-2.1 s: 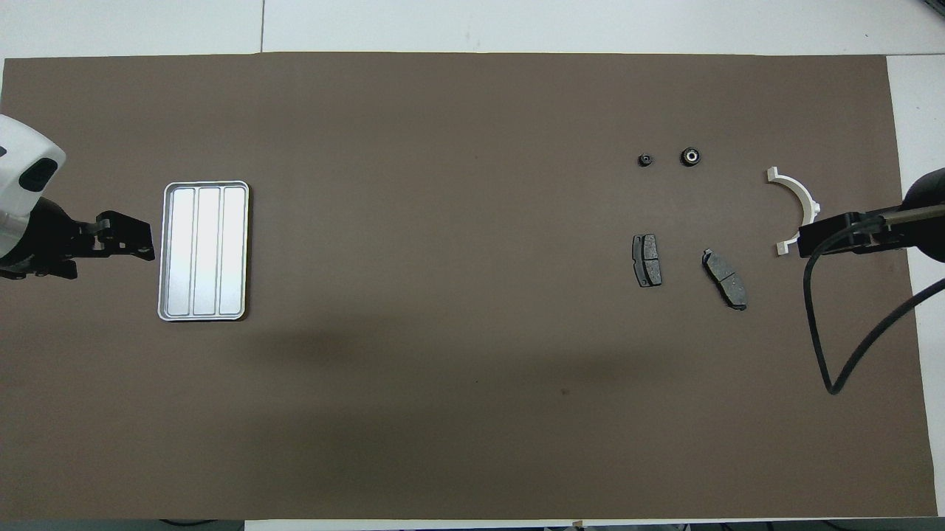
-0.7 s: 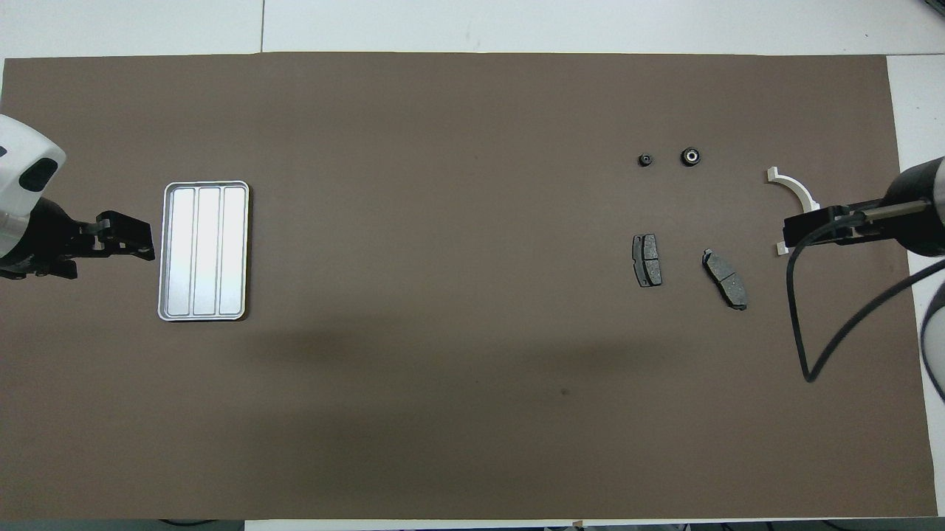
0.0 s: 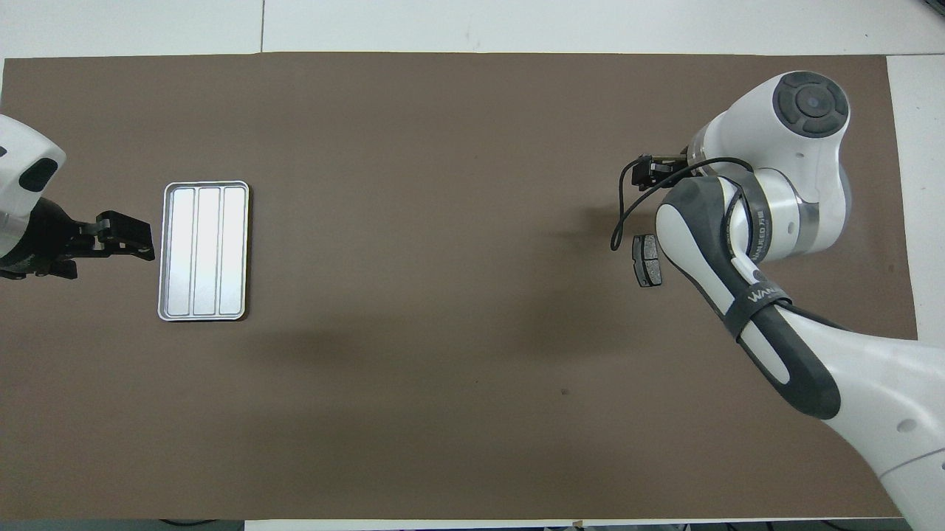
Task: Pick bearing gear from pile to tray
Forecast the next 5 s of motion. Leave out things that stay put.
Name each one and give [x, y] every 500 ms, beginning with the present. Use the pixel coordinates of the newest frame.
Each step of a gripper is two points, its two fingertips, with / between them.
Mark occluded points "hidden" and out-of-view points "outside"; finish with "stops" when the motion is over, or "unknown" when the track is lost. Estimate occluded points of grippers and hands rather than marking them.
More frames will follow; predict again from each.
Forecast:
small black bearing gear: [645, 159] hidden hidden hidden hidden hidden hidden hidden hidden hidden [409, 257]
robot's right gripper: [699, 189]/[645, 185] [678, 174]/[629, 165] [673, 170]/[627, 160] [661, 166]/[636, 160] [657, 168]/[644, 165] [628, 185]/[613, 181] [442, 250]/[429, 240] [403, 261]/[393, 253] [408, 259]/[398, 250] [438, 257]/[410, 233] [656, 157]/[591, 141]

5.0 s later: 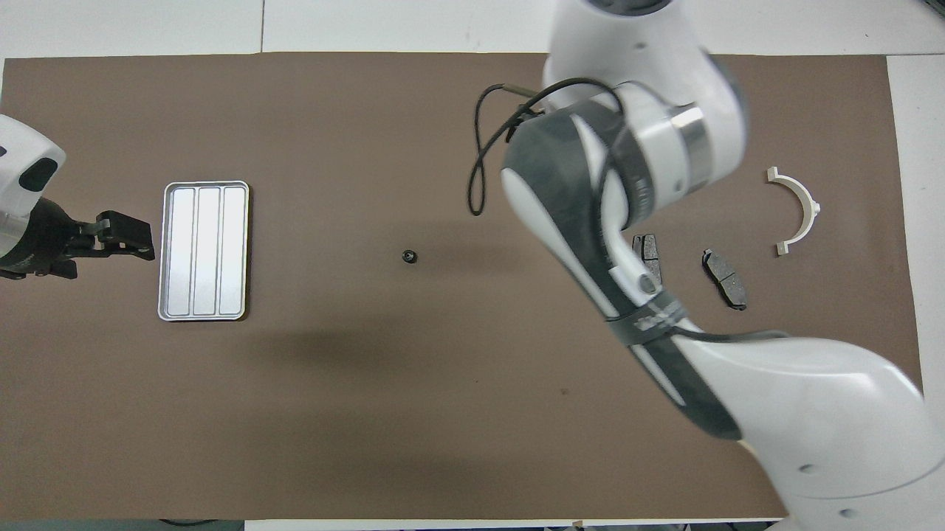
small black bearing gear: [409, 257] [409, 257] hidden hidden hidden hidden [263, 252] [194, 273] [198, 285] [204, 295] [204, 295]
robot's left gripper: [151, 249]/[78, 266] [335, 224]/[276, 254] [443, 226]/[396, 251] [429, 233]/[388, 255] [422, 243]/[391, 260] [403, 250]/[392, 256] [267, 252]/[252, 254] [192, 272]/[178, 272] [197, 285]/[184, 286] [206, 292]/[192, 293] [217, 273]/[169, 280]
robot's right gripper: [672, 152]/[606, 138] [745, 137]/[687, 134] [726, 149]/[675, 144] [712, 148]/[663, 141] [711, 148]/[673, 142] [700, 146]/[689, 144] [707, 153]/[669, 145] [700, 154]/[676, 149] [698, 159]/[680, 155] [710, 164]/[690, 160] [648, 174]/[627, 166]

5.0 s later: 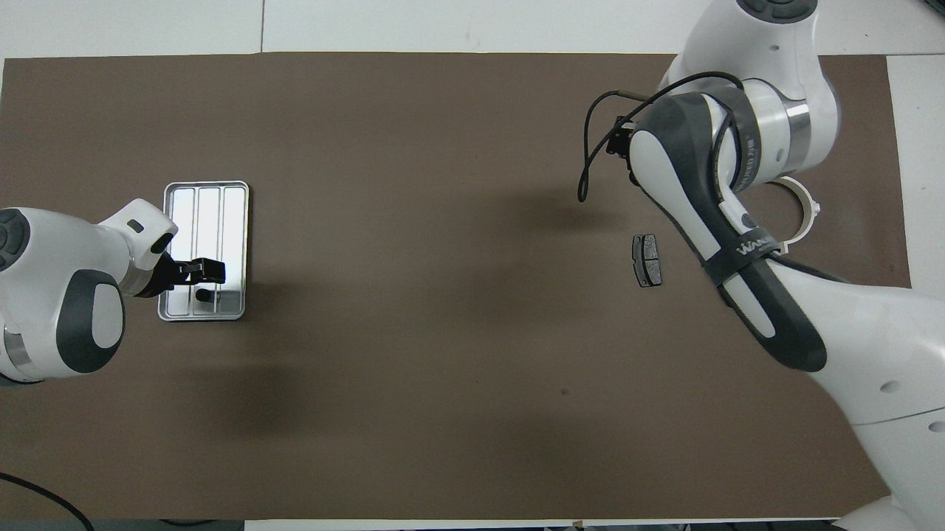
robot's left gripper: [218, 275]/[170, 282] [220, 259]/[168, 269] [223, 259]/[171, 270] [228, 259]/[176, 269] [232, 258]/[180, 270] [259, 250]/[208, 265] [350, 232]/[301, 253] [424, 206]/[380, 229] [413, 202]/[372, 225] [414, 218]/[375, 241] [419, 224]/[383, 245]
robot's right gripper: [657, 173]/[635, 166] [509, 208]/[491, 194] [430, 238]/[414, 224] [419, 231]/[404, 217] [421, 234]/[405, 219] [459, 236]/[422, 202] [562, 185]/[510, 159] [689, 141]/[627, 137] [738, 133]/[677, 129] [747, 133]/[686, 128] [767, 122]/[703, 124]

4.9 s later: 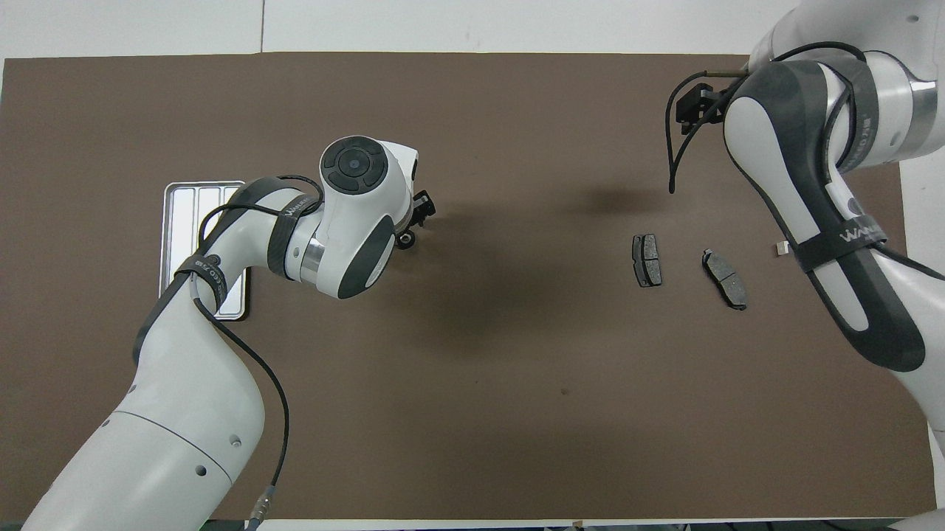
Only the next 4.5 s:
larger black bearing gear with silver centre: [406, 239] hidden [309, 217] [248, 217] [216, 229] [209, 236] stops
robot's left gripper: [416, 223]/[381, 243] [415, 229]/[395, 241] [348, 215]/[331, 224] [205, 222]/[185, 226] [212, 231]/[193, 234] [214, 233]/[195, 236] [213, 234]/[189, 238] [162, 228]/[100, 238] [116, 255]/[44, 266] [111, 255]/[38, 266]
robot's right gripper: [757, 126]/[694, 126] [826, 123]/[754, 132] [905, 191]/[815, 198] [900, 233]/[814, 238] [889, 238]/[806, 242] stops

